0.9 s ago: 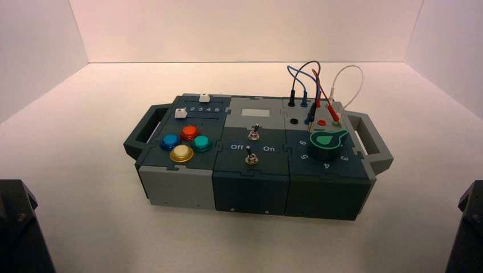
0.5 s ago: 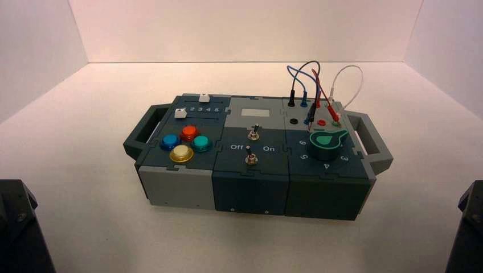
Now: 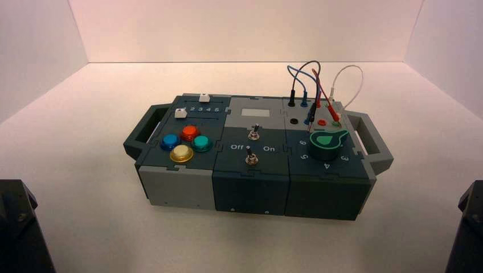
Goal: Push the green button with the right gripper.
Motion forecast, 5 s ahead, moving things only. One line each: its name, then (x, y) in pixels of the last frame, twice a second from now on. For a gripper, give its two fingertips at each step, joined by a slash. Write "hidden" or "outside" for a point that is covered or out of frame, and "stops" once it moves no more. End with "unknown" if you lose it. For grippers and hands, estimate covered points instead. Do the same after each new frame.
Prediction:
robot's left gripper: outside outside (109, 4)/(109, 4) (110, 16)/(110, 16) (111, 17)/(111, 17) (111, 18)/(111, 18) (110, 20)/(110, 20) (111, 24)/(111, 24) (110, 24)/(110, 24) stops
robot's right gripper: outside outside outside (275, 27)/(275, 27) (234, 83)/(234, 83) (215, 114)/(215, 114) (202, 126)/(202, 126) (197, 140)/(197, 140) (196, 141)/(196, 141) (201, 129)/(201, 129) (205, 142)/(206, 142)

